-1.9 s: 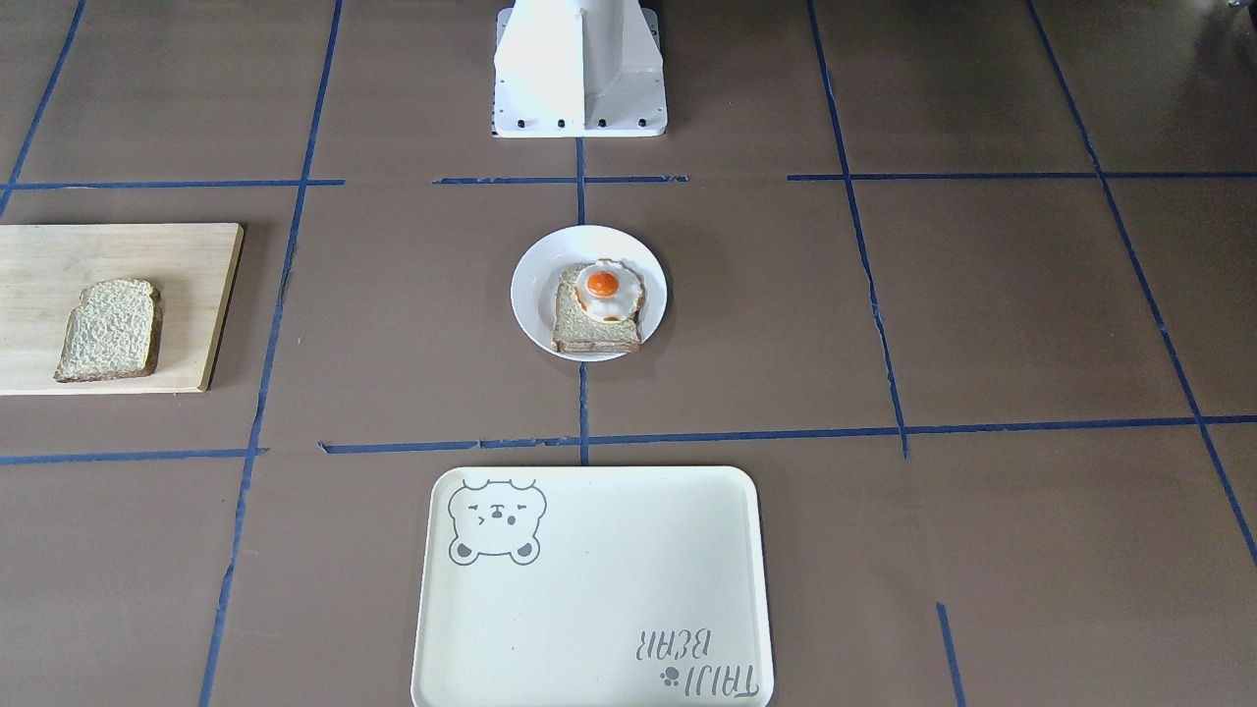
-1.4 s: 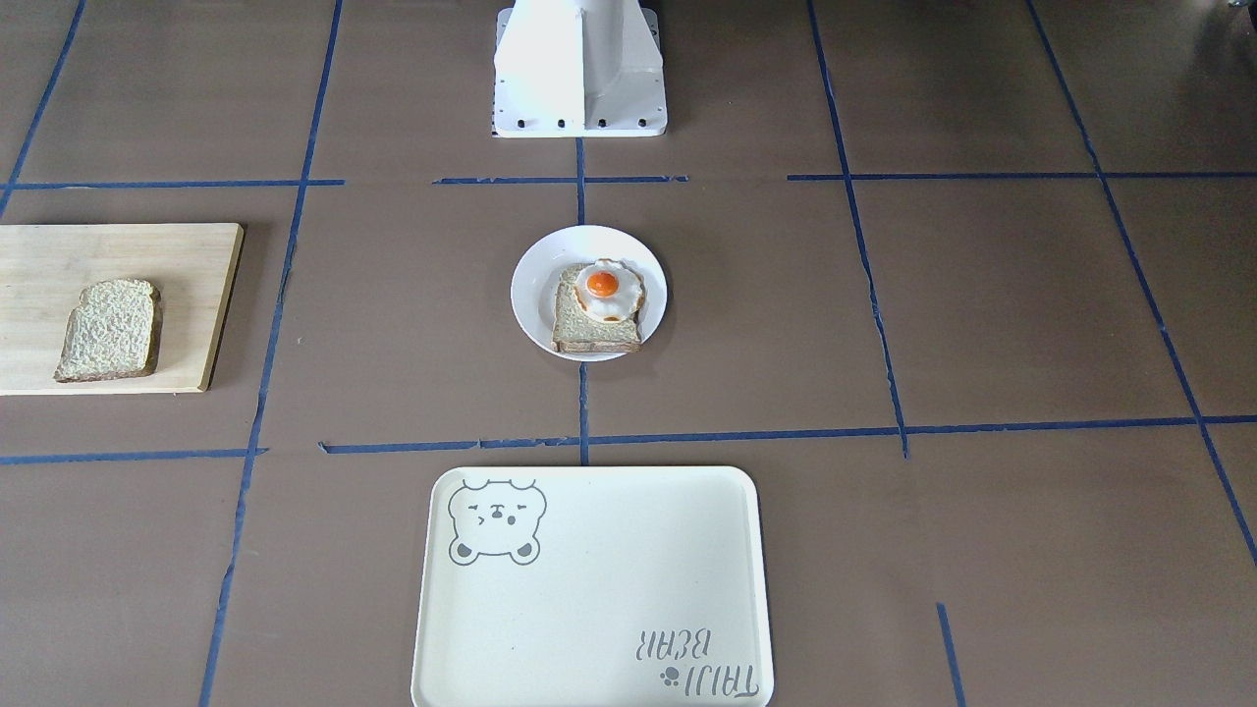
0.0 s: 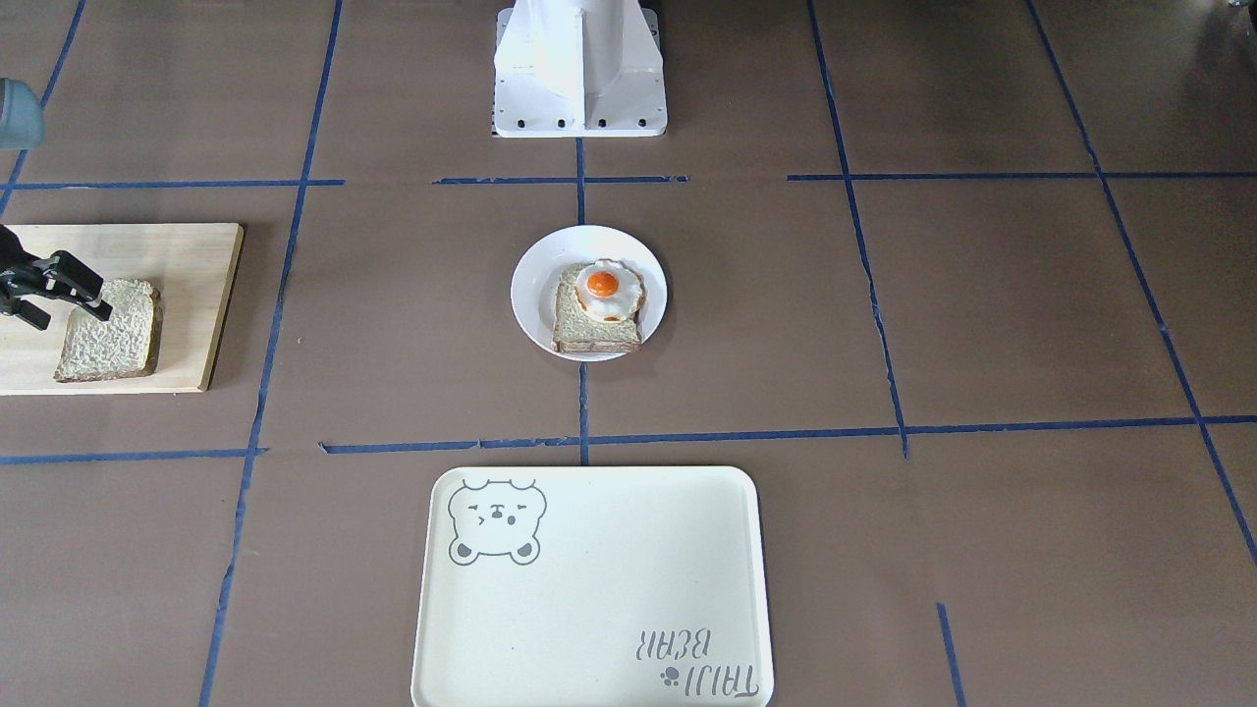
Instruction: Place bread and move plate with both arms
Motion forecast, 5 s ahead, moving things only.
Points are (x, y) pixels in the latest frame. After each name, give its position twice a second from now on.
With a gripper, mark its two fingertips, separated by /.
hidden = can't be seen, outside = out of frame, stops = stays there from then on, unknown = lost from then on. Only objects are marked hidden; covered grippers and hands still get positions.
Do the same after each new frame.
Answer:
plain bread slice: (110, 330) (110, 330) (113, 330) (117, 329) (122, 328) (130, 325) (140, 321) (160, 315) (196, 307) (324, 300) (493, 293)
robot's right gripper: (107, 314)/(49, 323) (111, 310)/(61, 318) (112, 307)/(70, 313) (102, 309)/(87, 312) (102, 307)/(89, 309) (99, 307)/(95, 308) (103, 303)/(101, 304) (114, 286)/(112, 286) (142, 268)/(140, 269) (265, 271)/(263, 272) (456, 256)/(454, 257)

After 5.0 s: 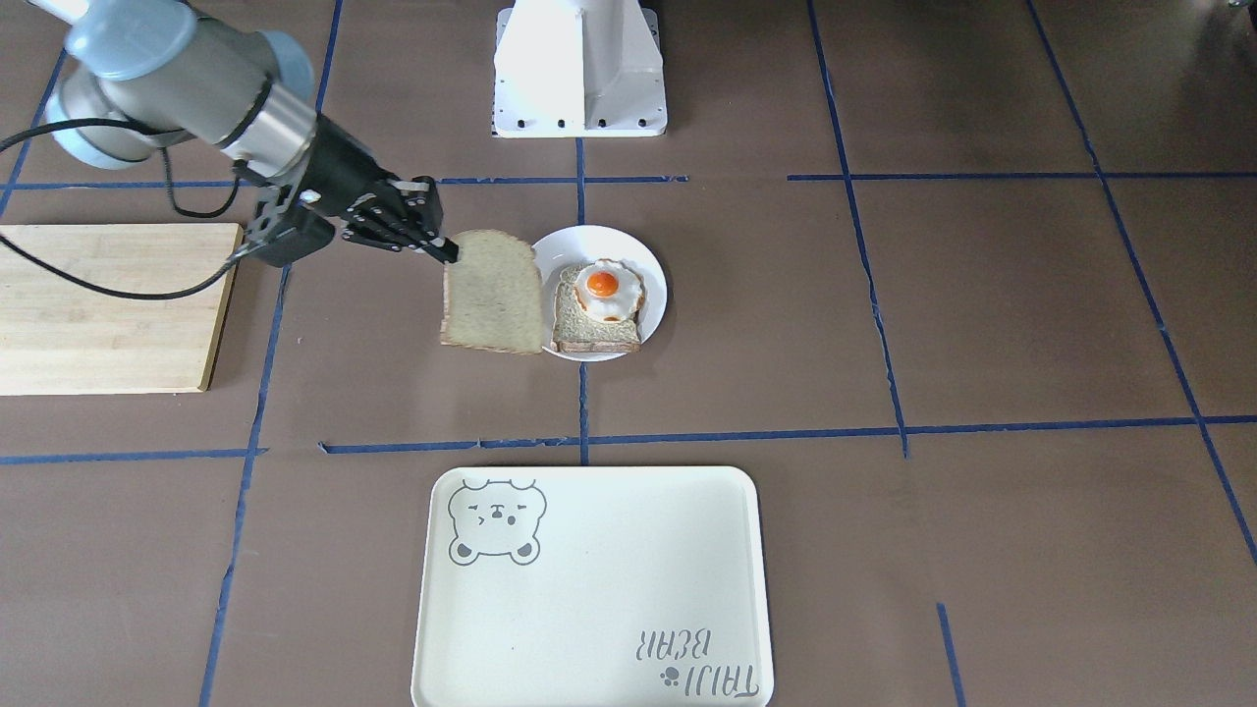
plain bread slice: (493, 293) (528, 293) (563, 294) (597, 295) stops
robot's left gripper: outside outside outside outside outside outside outside/(1229, 209) (1105, 257)/(1044, 239) (911, 262)/(858, 241) (745, 254)/(696, 235) (687, 279)/(647, 261)
robot's right gripper: (454, 256)/(452, 257) (565, 239)/(563, 239) (577, 249)/(575, 250) (572, 260)/(557, 263) (521, 286)/(462, 292) (321, 303)/(247, 314) (29, 246)/outside outside outside stops

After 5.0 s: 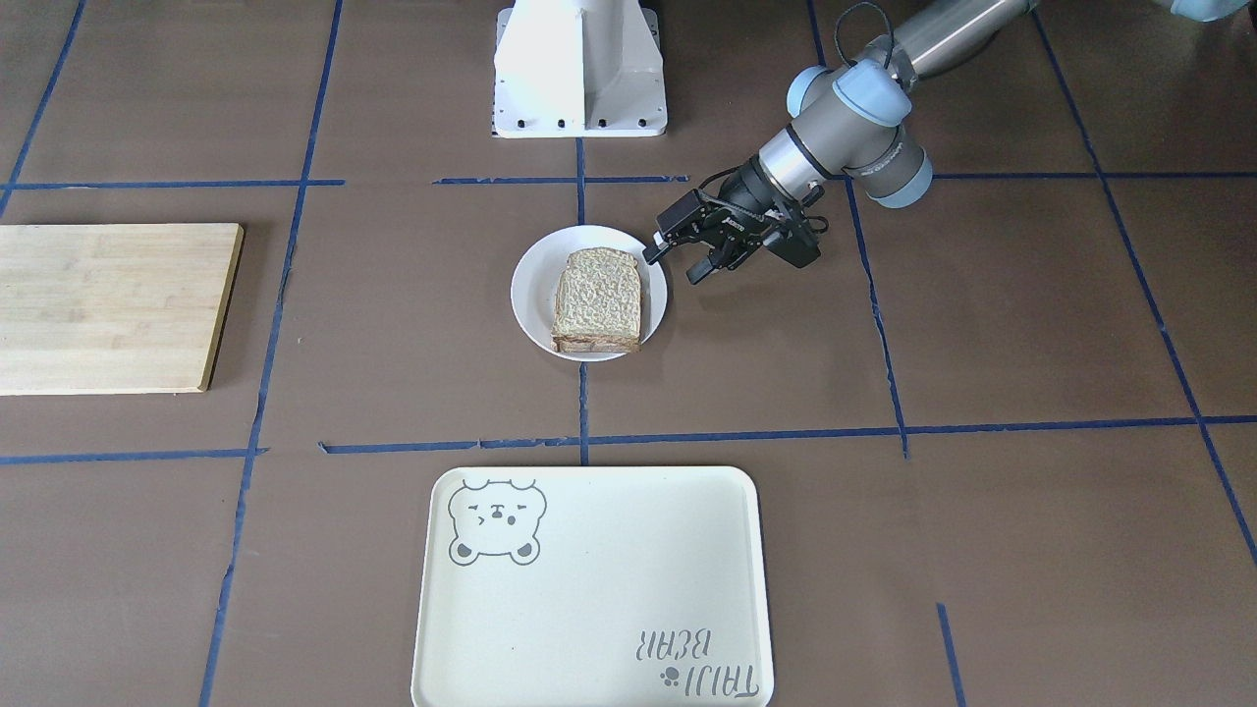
plain bread slice: (599, 295) (599, 295) (596, 296) (594, 299) (592, 303) (582, 306) (581, 357) (583, 427) (580, 501) (577, 575) (577, 603)
round white plate: (589, 293) (589, 293) (586, 294) (582, 297) (579, 300) (571, 299) (568, 348) (566, 415) (573, 482) (580, 550) (585, 580)
bread slice with egg topping: (597, 310) (597, 310) (594, 310) (594, 313) (594, 316) (587, 318) (587, 367) (590, 434) (597, 503) (604, 571) (609, 602)
robot's left gripper: (687, 279)/(647, 260) (671, 294)/(644, 282) (657, 301)/(643, 296) (653, 303)/(647, 301) (645, 299)/(641, 297) (633, 286)/(631, 286) (636, 296)/(634, 295) (636, 384)/(635, 384) (640, 511)/(639, 512) (641, 532)/(638, 535) (698, 523)/(673, 545)

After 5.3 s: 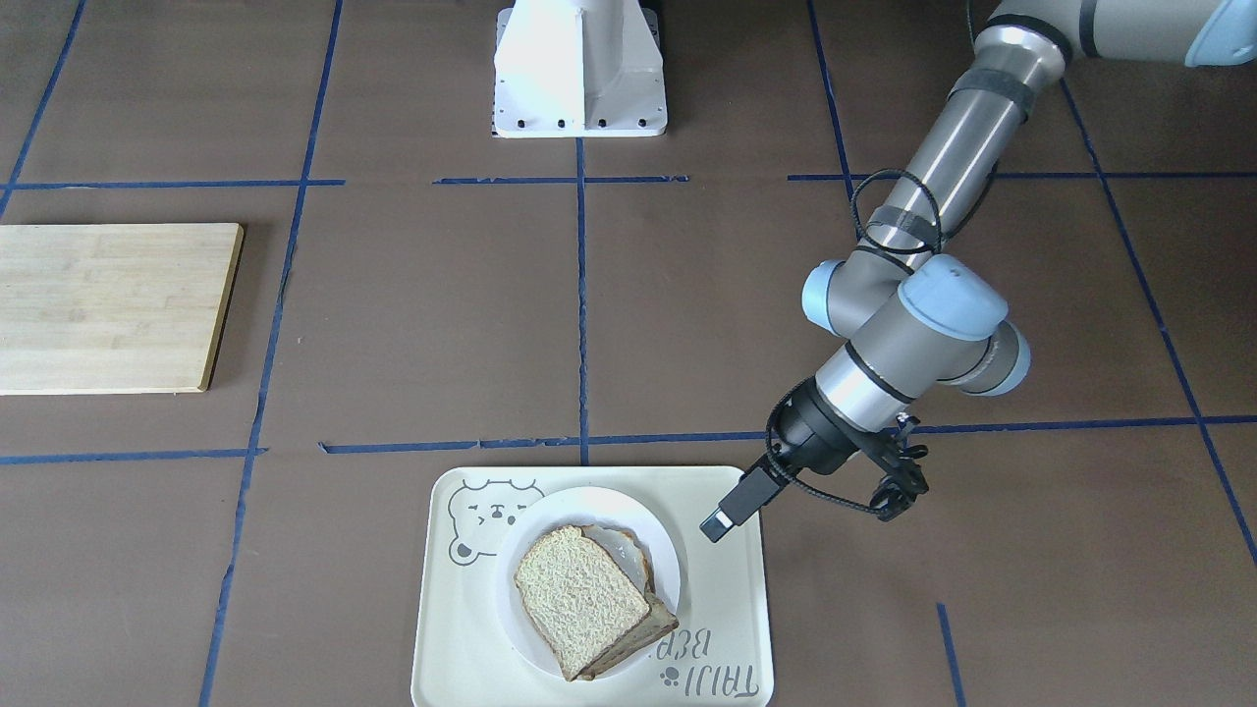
robot's left gripper: (740, 503)/(709, 531) (824, 418)/(766, 431) (966, 333)/(882, 322) (1185, 269)/(1096, 247) outside/(1251, 189) outside stops

